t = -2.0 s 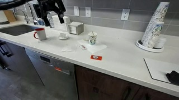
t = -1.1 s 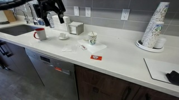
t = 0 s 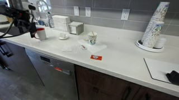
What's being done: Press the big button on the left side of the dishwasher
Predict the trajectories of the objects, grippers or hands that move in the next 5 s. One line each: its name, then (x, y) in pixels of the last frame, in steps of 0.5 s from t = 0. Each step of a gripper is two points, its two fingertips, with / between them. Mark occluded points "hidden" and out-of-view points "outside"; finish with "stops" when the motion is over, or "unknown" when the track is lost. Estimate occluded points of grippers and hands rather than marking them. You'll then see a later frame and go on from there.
gripper: (34, 37)/(23, 34) (34, 38)/(23, 35) (24, 41)/(16, 37) (18, 46)/(13, 44) (14, 50)/(14, 50) (19, 55)/(19, 55) (19, 55)/(19, 55) (22, 54)/(22, 54) (25, 56)/(25, 56) (29, 56)/(29, 56) (30, 56)/(30, 56)

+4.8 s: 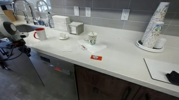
gripper: (30, 56)/(30, 56) (31, 56)/(31, 56) (32, 56)/(32, 56) (33, 56)/(33, 56) (34, 56)/(34, 56) (34, 56)/(34, 56) (34, 56)/(34, 56) (33, 56)/(33, 56) (27, 59)/(27, 59) (20, 65)/(16, 64) (24, 59)/(17, 56)

